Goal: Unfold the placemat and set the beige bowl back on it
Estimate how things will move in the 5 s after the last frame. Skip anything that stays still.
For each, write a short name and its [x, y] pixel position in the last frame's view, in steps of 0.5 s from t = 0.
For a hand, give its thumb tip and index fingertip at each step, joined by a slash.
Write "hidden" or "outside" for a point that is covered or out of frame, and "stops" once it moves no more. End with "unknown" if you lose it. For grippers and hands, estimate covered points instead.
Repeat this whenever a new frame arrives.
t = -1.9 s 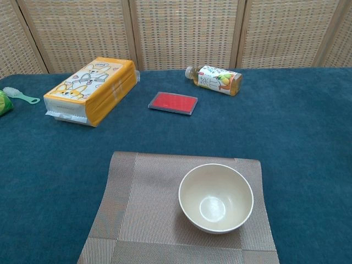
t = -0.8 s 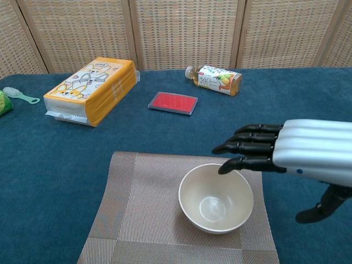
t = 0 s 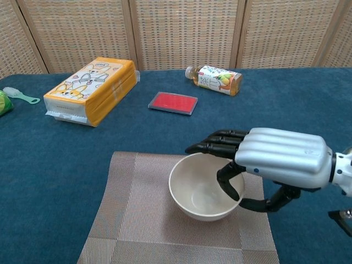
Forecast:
beige bowl: [206, 186] [240, 90] [286, 94] [289, 100] [291, 104] stops
grey-brown woven placemat: [183, 212] [183, 212] [183, 212] [183, 212] [183, 212] [183, 212] [183, 212] [184, 211] [185, 211] [190, 210] [195, 208]
left robot hand: outside outside outside outside outside [38, 228]/[79, 194] [70, 257]/[114, 226] [81, 263]/[125, 239] [79, 263]/[125, 241] [97, 261]/[134, 241] [108, 257]/[137, 245]
right robot hand: [241, 203]/[237, 199] [262, 108]/[260, 101] [297, 104]/[296, 97] outside outside outside outside outside outside outside outside

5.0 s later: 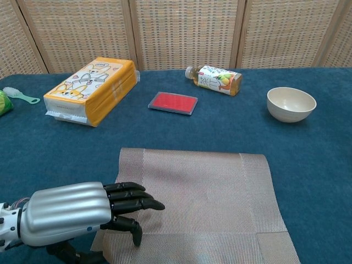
grey-brown woven placemat: [195, 208] [196, 208] [197, 208] [194, 207] [196, 164] [183, 161] [184, 179] stops
left robot hand: [108, 257]/[137, 245] [113, 252]/[133, 251] [120, 246]/[129, 249] [135, 194]/[140, 197] [140, 68]/[144, 64] [119, 62]/[122, 58] [92, 41]/[99, 0] outside outside outside outside
right robot hand: outside outside outside outside outside outside outside [351, 176]/[298, 120] [319, 241]/[238, 177] [287, 248]/[210, 195] [275, 252]/[200, 203]

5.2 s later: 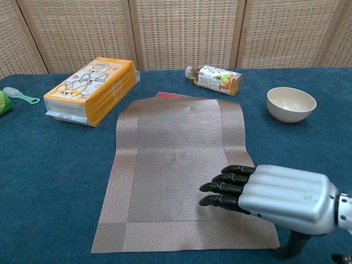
grey-brown woven placemat: [184, 179] [184, 179] [179, 175] [179, 183] [222, 197] [269, 186] [267, 175] stops
left robot hand: outside outside outside outside outside outside outside outside [62, 144]/[100, 92] [115, 176]/[155, 137] [128, 188]/[170, 151]
right robot hand: [276, 252]/[200, 203] [277, 255]/[204, 204] [250, 218]/[203, 189] [241, 203]/[232, 204] [308, 221]/[303, 228] [351, 176]/[351, 175] [339, 136]/[322, 129] [351, 132]/[297, 94] outside outside outside

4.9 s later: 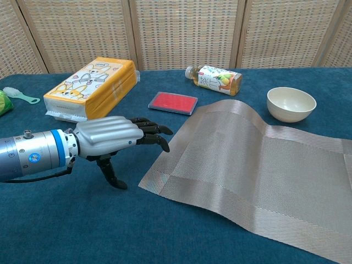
grey-brown woven placemat: [266, 176] [266, 176] [267, 176] [268, 175] [267, 175] [262, 178] [241, 190] [225, 201] [215, 207] [206, 209] [201, 210]
left robot hand: [126, 187]/[168, 151] [136, 190]/[178, 154] [146, 183]/[180, 154] [159, 173]/[175, 159] [158, 171]/[167, 163] [147, 179]/[156, 171] [117, 198]/[128, 189] [92, 233]/[106, 223] [74, 261]/[89, 248] [55, 263]/[73, 252] [36, 251]/[84, 216]

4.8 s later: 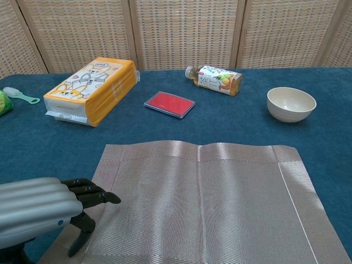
beige bowl: [291, 104] [291, 104] [291, 104] [291, 104] [291, 104] [286, 97] [263, 99] [220, 130] [189, 167] [188, 175] [199, 177]
left robot hand: [39, 263]/[70, 255] [32, 231]/[105, 158] outside outside outside outside outside outside outside outside outside
right robot hand: outside outside outside outside [323, 139]/[299, 101] [301, 121]/[291, 102] [280, 115]/[278, 108] [252, 147]/[247, 142] [223, 180]/[218, 176] [219, 188]/[214, 184] [256, 181]/[188, 127]

